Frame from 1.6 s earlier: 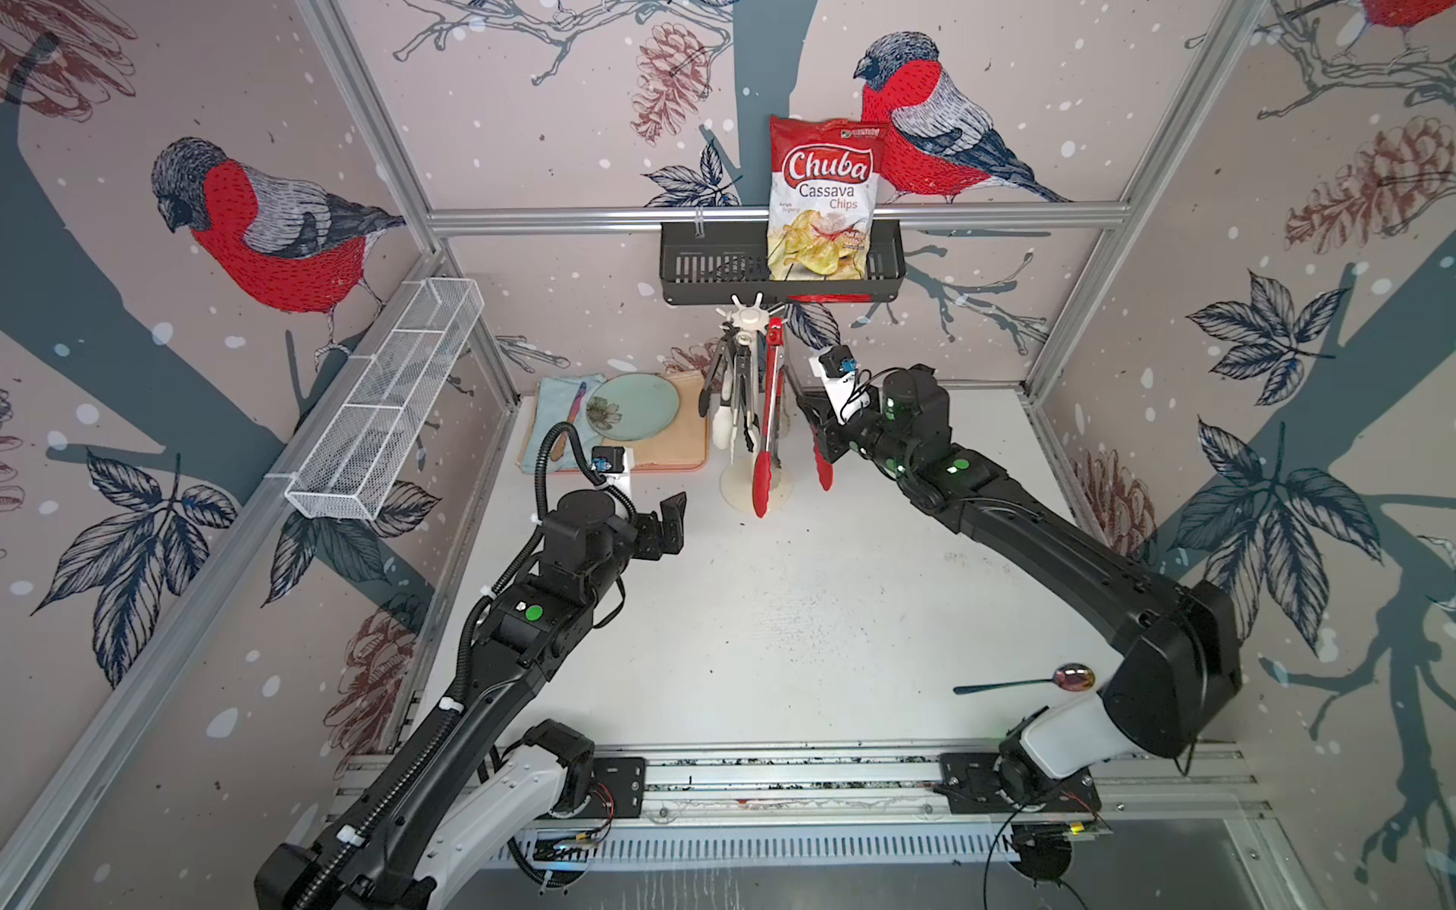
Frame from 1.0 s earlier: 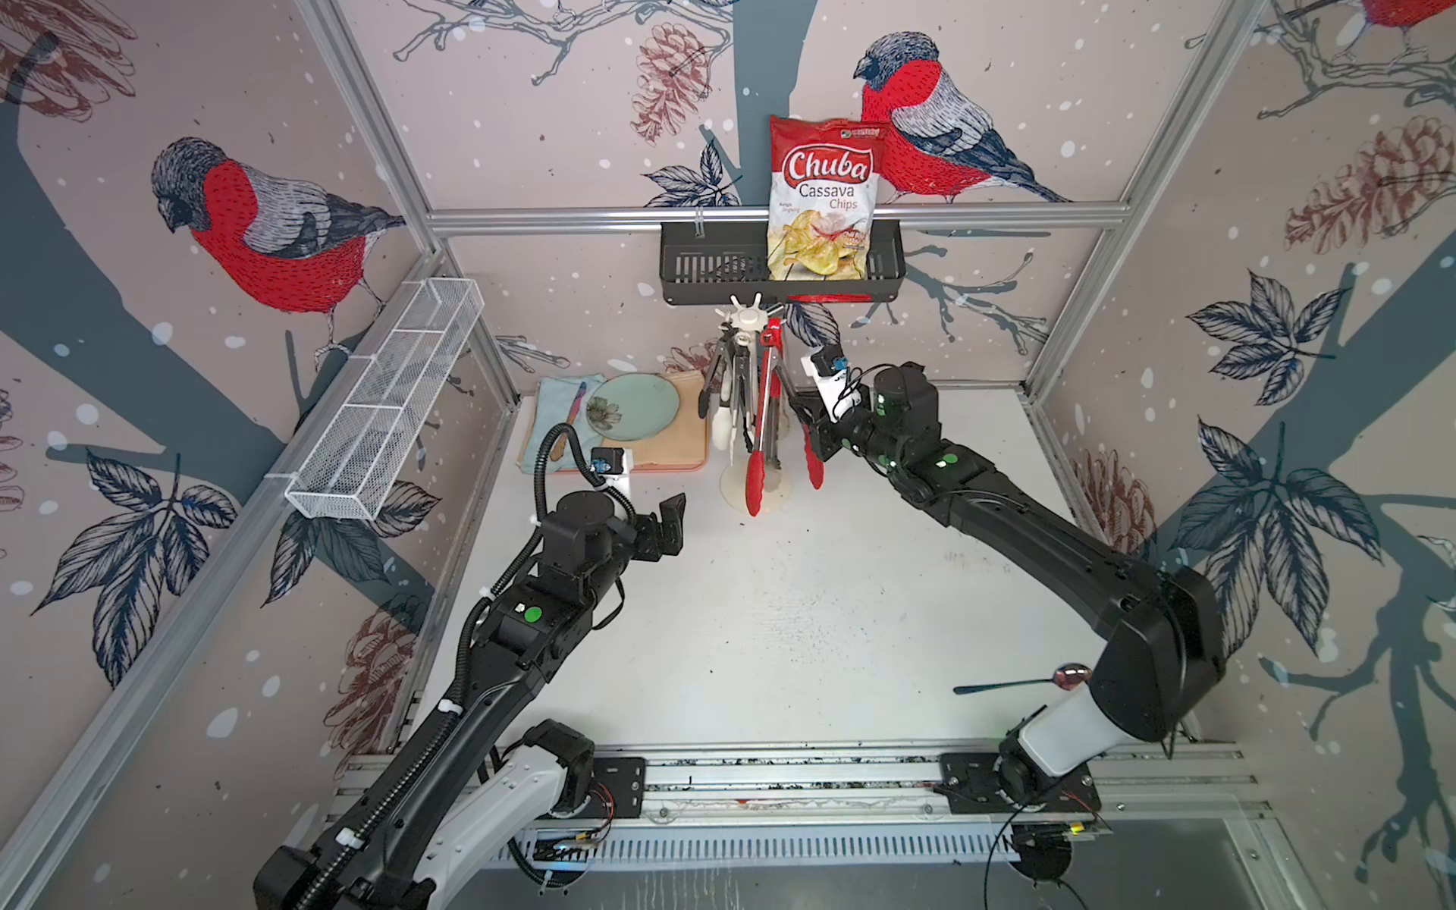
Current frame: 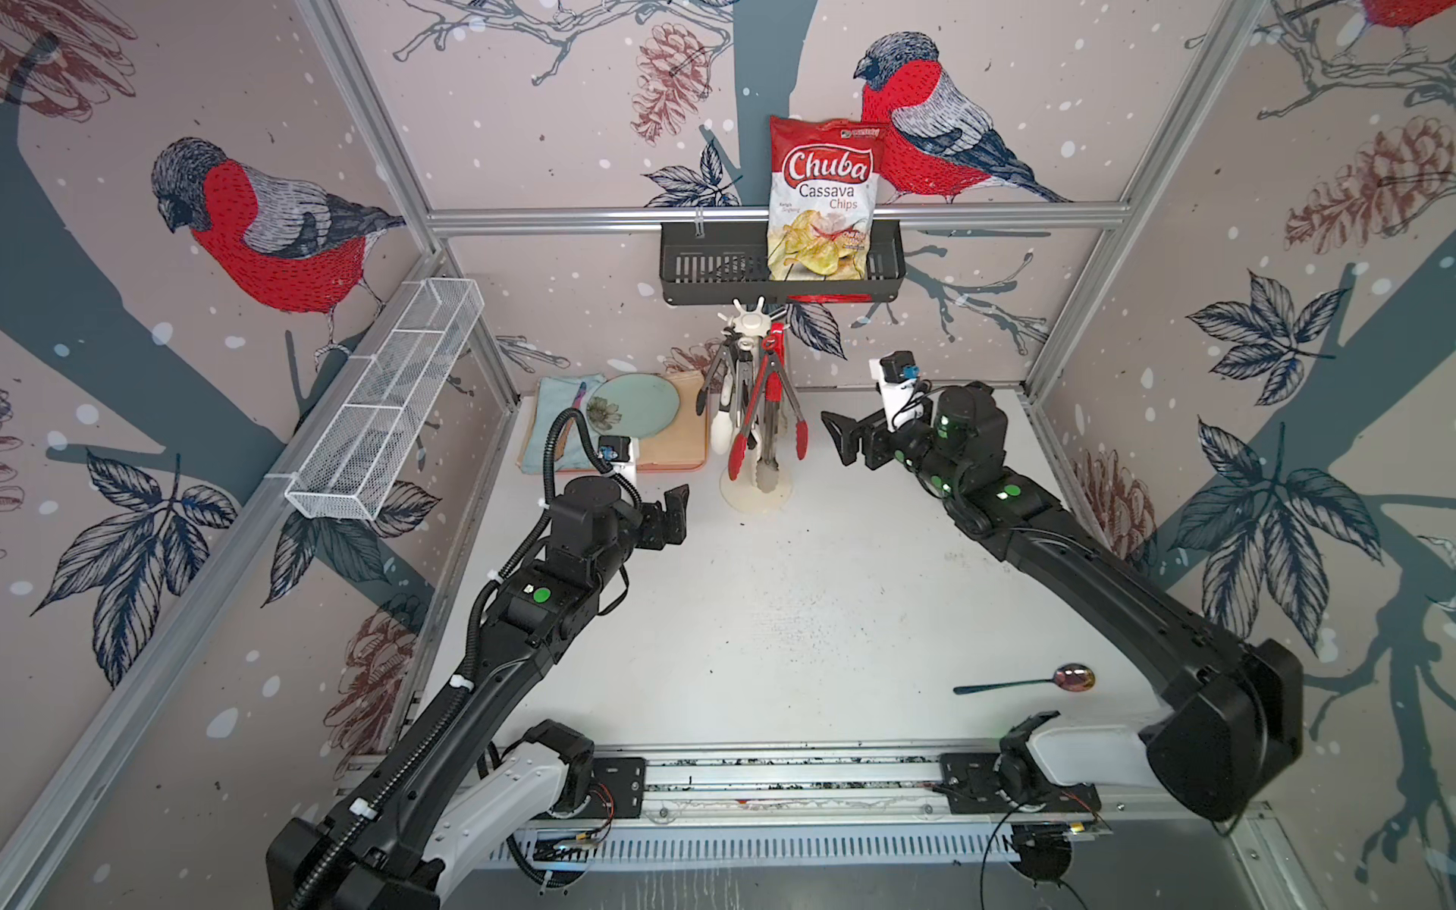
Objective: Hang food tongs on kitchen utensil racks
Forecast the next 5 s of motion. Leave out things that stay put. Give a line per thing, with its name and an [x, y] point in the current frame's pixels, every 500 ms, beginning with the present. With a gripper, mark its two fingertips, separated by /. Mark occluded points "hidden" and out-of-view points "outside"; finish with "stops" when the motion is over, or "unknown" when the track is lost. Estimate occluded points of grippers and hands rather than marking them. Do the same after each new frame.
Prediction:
white-tipped tongs: hidden hidden hidden [937, 485] [936, 476] [934, 468] [933, 460] [924, 409] [915, 369] stops
robot's left gripper: [624, 485]/[685, 489] [632, 474]/[692, 481] [611, 483]/[672, 487] [601, 492]/[662, 495] [600, 493]/[661, 495] [600, 489]/[661, 490] [604, 452]/[665, 453] [608, 446]/[668, 446] [610, 444]/[669, 445] [639, 381]/[697, 386] [681, 355]/[739, 363]
robot's right gripper: [825, 414]/[877, 387] [942, 423]/[998, 429] [924, 466]/[963, 467] [916, 482]/[946, 479] [917, 488]/[935, 486] [919, 487]/[925, 486] [917, 462]/[922, 460] [912, 416]/[918, 415] [898, 369]/[903, 366] [887, 366]/[892, 364] [892, 379]/[897, 377]

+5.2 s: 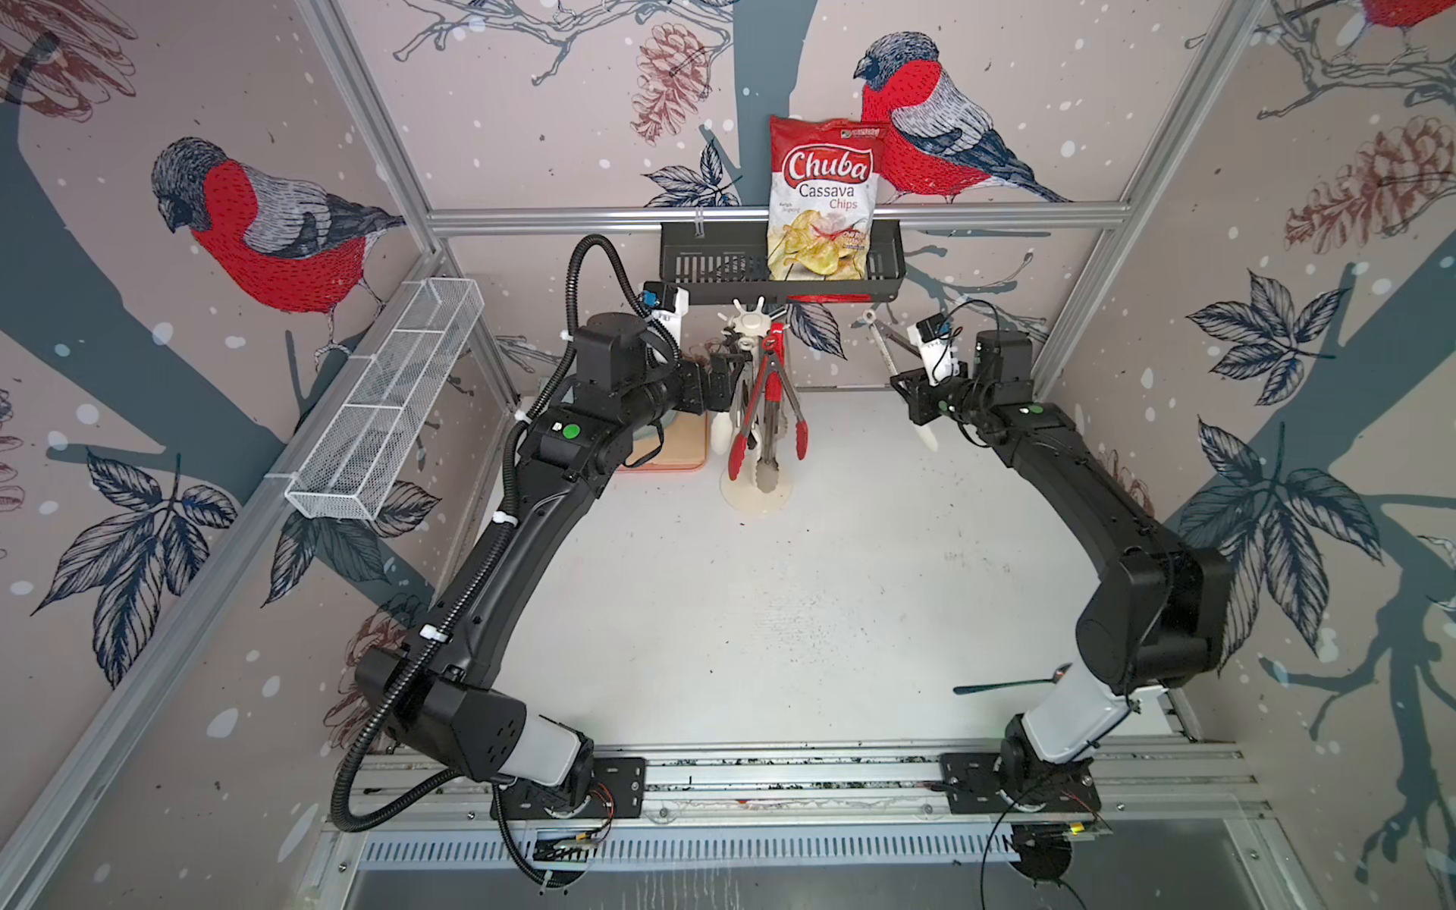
white-tipped tongs: [908, 373] [908, 376] [908, 378] [908, 379] [908, 384] [908, 387] [906, 385] [899, 378] [883, 367] [861, 359] [839, 352]
robot's right gripper: [891, 380]/[896, 378] [893, 383]/[898, 381] [894, 385]/[899, 383] [894, 386]/[899, 384] [893, 392]/[898, 390] [895, 396]/[900, 394] [895, 395]/[900, 393] [883, 388]/[888, 385] [873, 377]/[877, 374] [851, 370]/[854, 366] [832, 362]/[833, 357]

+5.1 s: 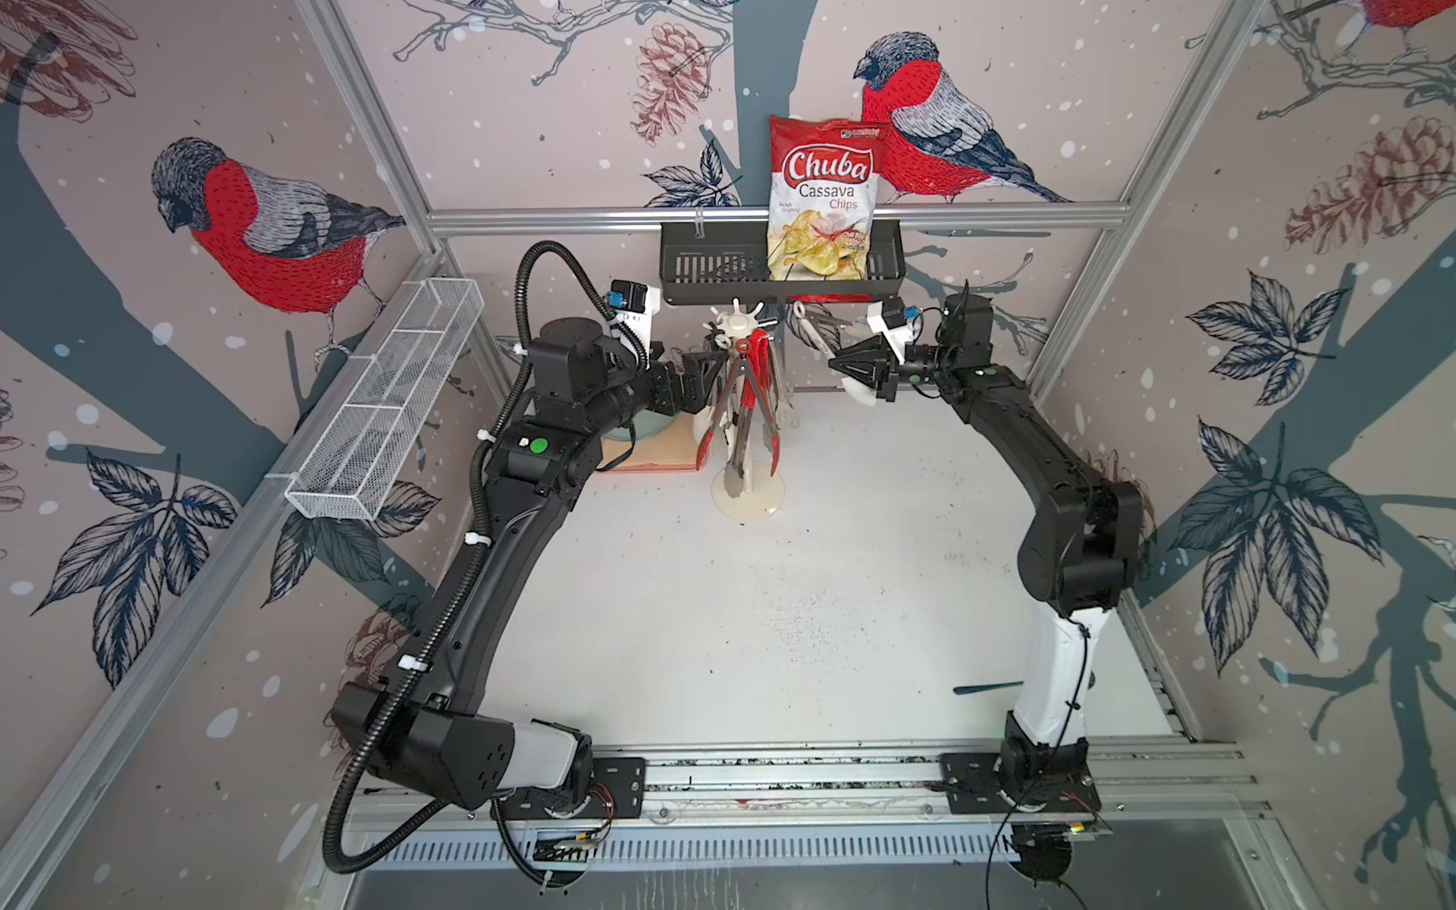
white-tipped tongs: [835, 350] [825, 346] [814, 341] [805, 341] [798, 346] [796, 350] stops
robot's left gripper: [664, 345]/[720, 357] [652, 396]/[707, 408] [642, 429]/[698, 441] [637, 443]/[693, 454] [637, 450]/[693, 461] [636, 454]/[692, 465] stops
robot's right gripper: [830, 362]/[830, 357] [821, 357]/[821, 352] [809, 351]/[808, 346] [799, 348]/[798, 343] [791, 353]/[790, 348] [786, 356]/[785, 351] stops

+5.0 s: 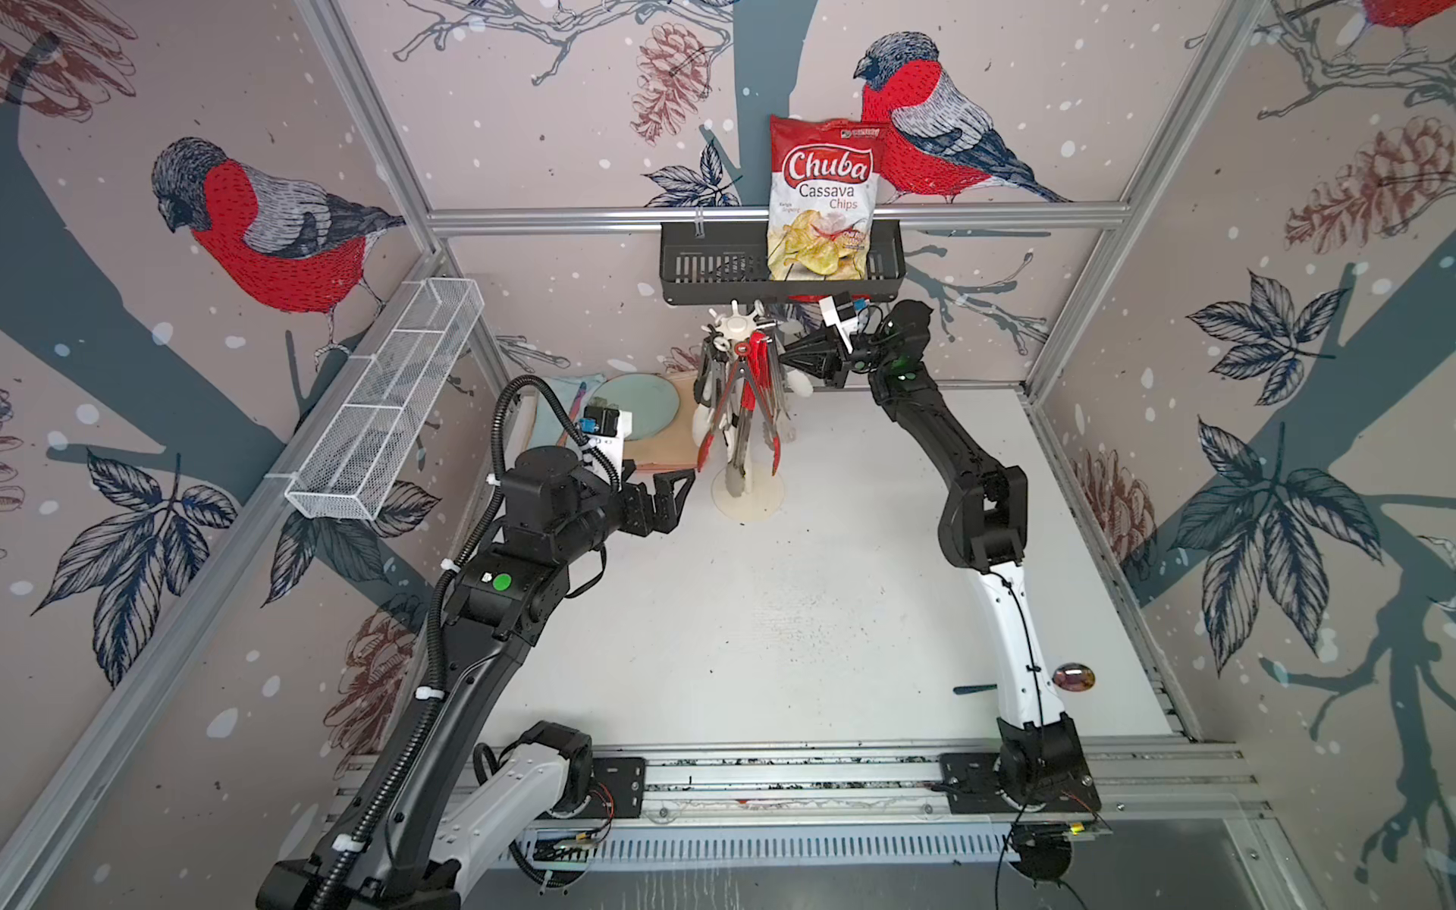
white-tipped tongs: [785, 350] [779, 357] [775, 370] stops
robot's left gripper: [636, 463]/[692, 474] [634, 465]/[690, 478] [632, 467]/[688, 479] [632, 466]/[688, 478] [621, 461]/[680, 469] [614, 450]/[673, 451] [586, 473]/[644, 469] [563, 510]/[620, 500] [570, 529]/[627, 527] [562, 511]/[618, 505] [561, 511]/[617, 505]
robot's right gripper: [778, 358]/[777, 353] [774, 359]/[773, 354] [775, 356]/[773, 343] [786, 357]/[785, 315] [817, 342]/[835, 310] [874, 371]/[921, 361] [951, 454]/[1012, 458] [966, 519]/[1027, 528] [956, 513]/[1014, 519] [964, 503]/[1020, 513] [964, 503]/[1020, 513]

